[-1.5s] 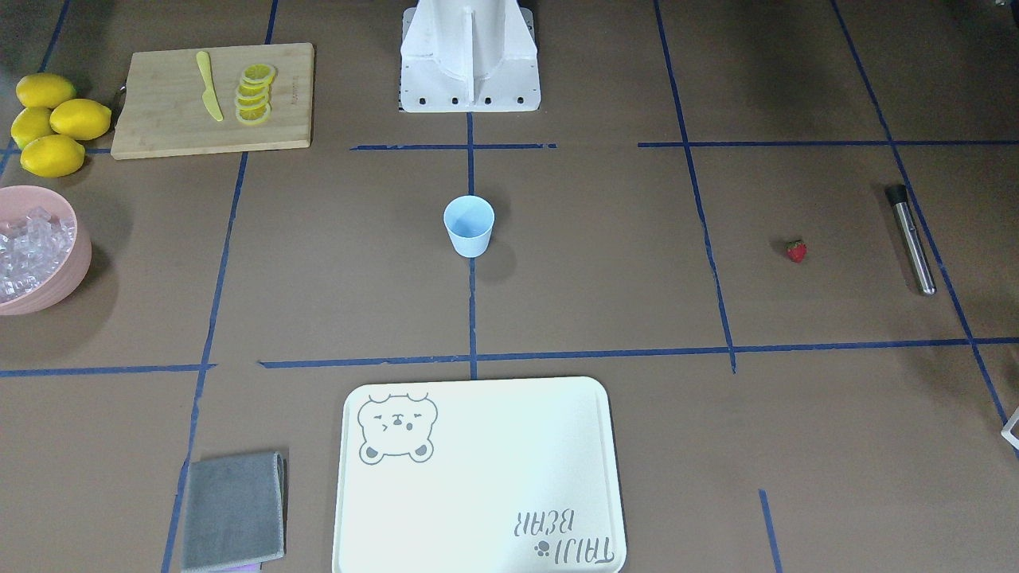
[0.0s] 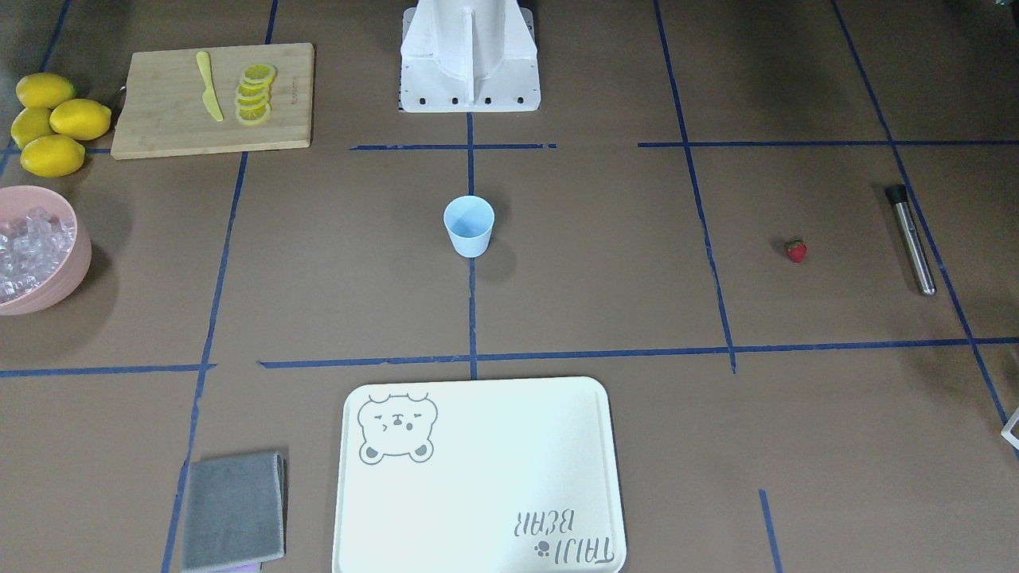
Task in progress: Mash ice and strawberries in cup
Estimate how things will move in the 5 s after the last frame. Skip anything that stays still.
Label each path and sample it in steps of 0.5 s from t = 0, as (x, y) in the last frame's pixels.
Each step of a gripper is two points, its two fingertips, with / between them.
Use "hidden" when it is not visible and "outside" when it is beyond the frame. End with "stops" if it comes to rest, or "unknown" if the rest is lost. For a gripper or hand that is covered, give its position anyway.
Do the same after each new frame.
robot's right gripper: outside outside (1, 245)/outside (20, 266)/outside (28, 268)/outside (28, 269)/outside (18, 274)/outside (1, 282)/outside outside (177, 255)/(160, 259) (394, 213)/(379, 215)

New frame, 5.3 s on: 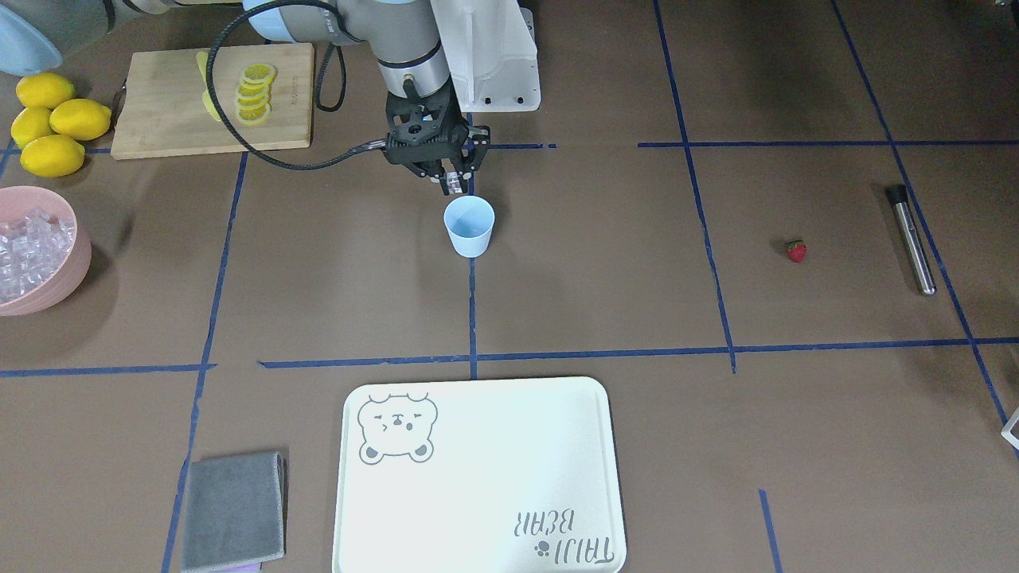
clear ice cube: (454, 185) (459, 193) (465, 202) hidden hidden hidden hidden hidden hidden hidden hidden
robot's right gripper: (463, 191)/(449, 193) (481, 196)/(467, 198) (477, 207)/(463, 208) (497, 201)/(443, 206) (469, 213)/(411, 220) (334, 224)/(271, 243) (154, 216)/(86, 244) (75, 205)/(8, 235) (51, 215)/outside (42, 233)/outside (41, 245)/outside

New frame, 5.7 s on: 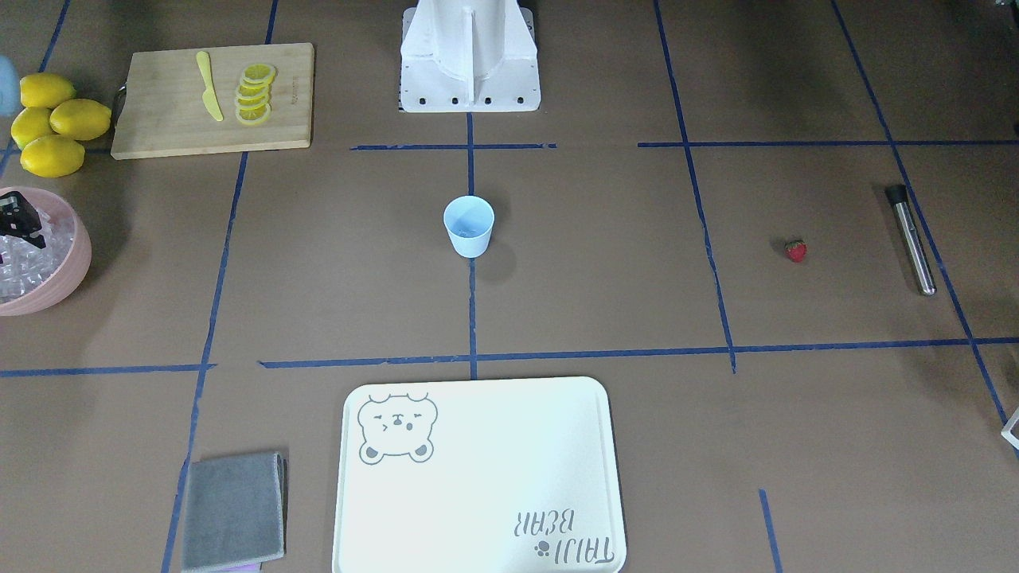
clear ice cube: (25, 251) (25, 251) (25, 251) (98, 242) (194, 229) (290, 216) (379, 201) (446, 193) (460, 202) hidden hidden
robot's right gripper: (42, 244)/(1, 260) (46, 243)/(10, 257) (38, 249)/(22, 255) (42, 247)/(26, 254) (88, 234)/(70, 239) (273, 224)/(257, 226) (412, 201)/(397, 201) (459, 196)/(444, 195) (470, 209)/(454, 208) (482, 207)/(446, 205) (469, 207)/(411, 207)

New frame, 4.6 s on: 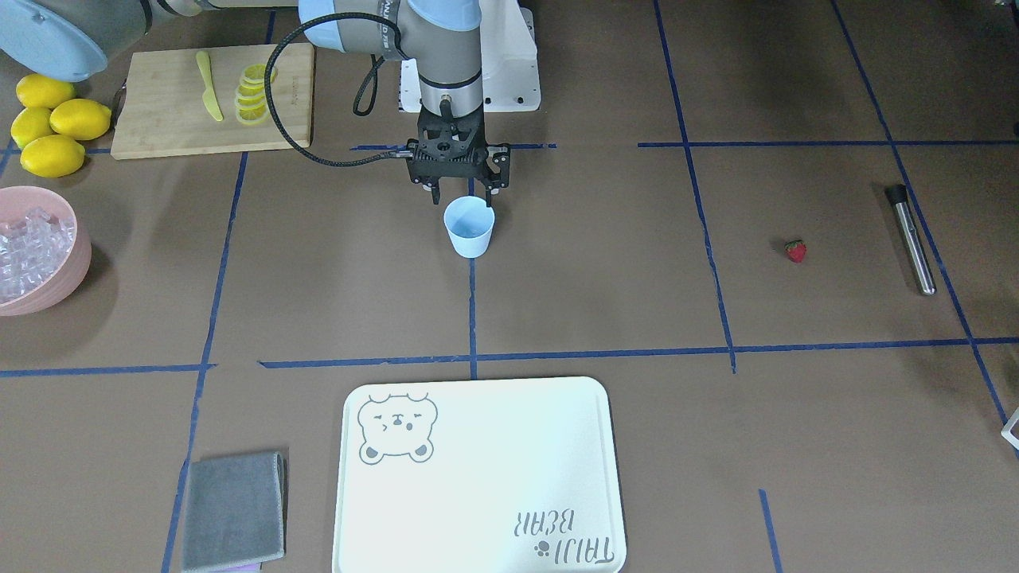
robot's right gripper: (487, 205)/(440, 203) (446, 207)/(387, 210) (308, 202)/(244, 213) (166, 198)/(99, 219) (63, 200)/outside (19, 212)/outside (14, 220)/outside (15, 234)/outside (23, 231)/outside (19, 231)/outside (5, 239)/outside

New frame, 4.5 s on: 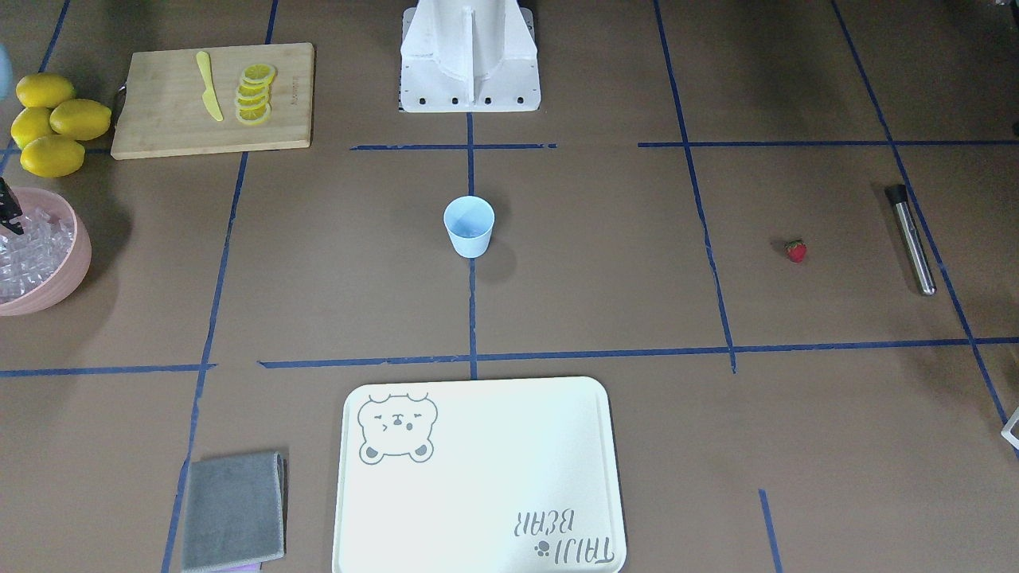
clear ice cube: (10, 234) hidden hidden (120, 238) (297, 225) (379, 213) (454, 202) (465, 205) (468, 216) (468, 229) (468, 229)
robot's right gripper: (20, 231)/outside (5, 239)/outside (0, 240)/outside (136, 242)/(119, 245) (309, 222)/(294, 224) (419, 211)/(404, 210) (465, 203)/(451, 202) (477, 205)/(463, 204) (497, 202)/(450, 199) (500, 201)/(443, 198) (437, 238)/(376, 239)

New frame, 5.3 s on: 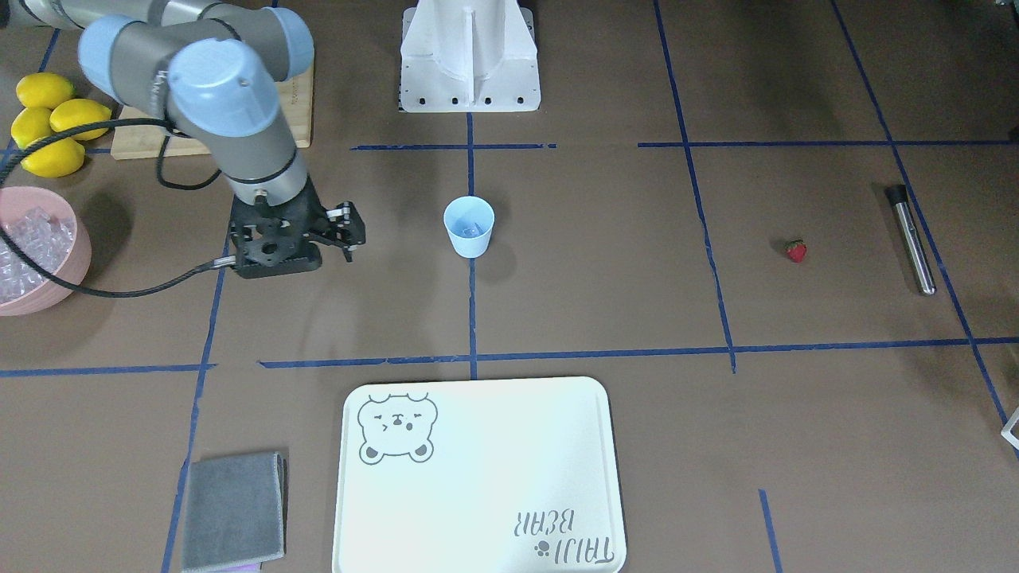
red strawberry: (796, 250) (796, 250) (796, 250) (796, 250) (796, 250) (796, 250) (796, 250) (796, 250) (796, 250) (791, 250) (743, 245)
robot's left gripper: outside/(1014, 139) outside outside/(1017, 171) outside/(991, 175) (962, 204)/(908, 190) (871, 224)/(820, 219) (842, 241)/(792, 240) (816, 255)/(771, 254) (812, 254)/(770, 252) (796, 254)/(780, 254) (778, 251)/(761, 251)
robot's right gripper: (352, 258)/(287, 266) (171, 239)/(98, 257) outside outside outside stops

